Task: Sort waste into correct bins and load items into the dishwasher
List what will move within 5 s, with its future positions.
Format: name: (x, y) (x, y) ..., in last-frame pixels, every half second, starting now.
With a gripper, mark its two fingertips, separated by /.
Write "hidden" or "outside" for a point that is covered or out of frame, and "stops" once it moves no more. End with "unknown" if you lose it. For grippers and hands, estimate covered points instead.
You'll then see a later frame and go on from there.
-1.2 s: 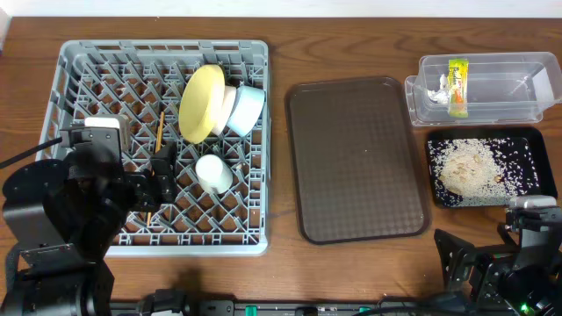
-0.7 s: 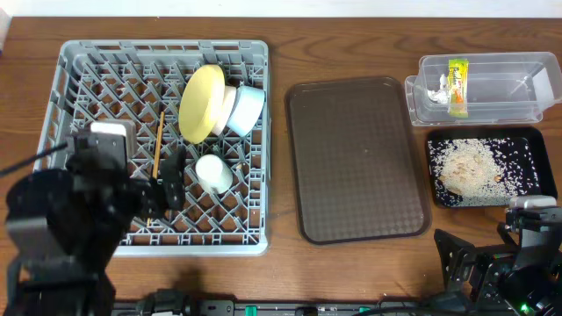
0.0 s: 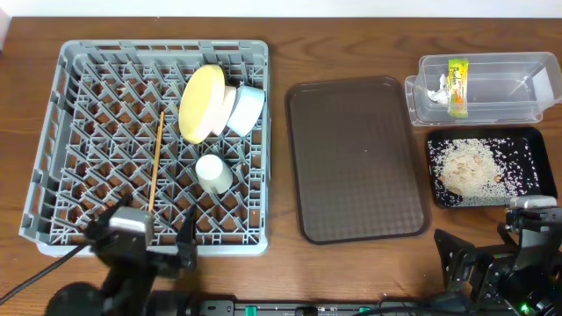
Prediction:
robot's left gripper: (135, 191)/(194, 203) (159, 182)/(209, 192) (169, 178)/(215, 188) stops
robot's right gripper: (438, 233)/(496, 226) (438, 233)/(496, 226) (438, 233)/(496, 226) (438, 233)/(496, 226) (438, 233)/(496, 226) (438, 233)/(496, 227) (427, 206)/(485, 196) (392, 213)/(437, 203) (386, 213)/(430, 202) stops

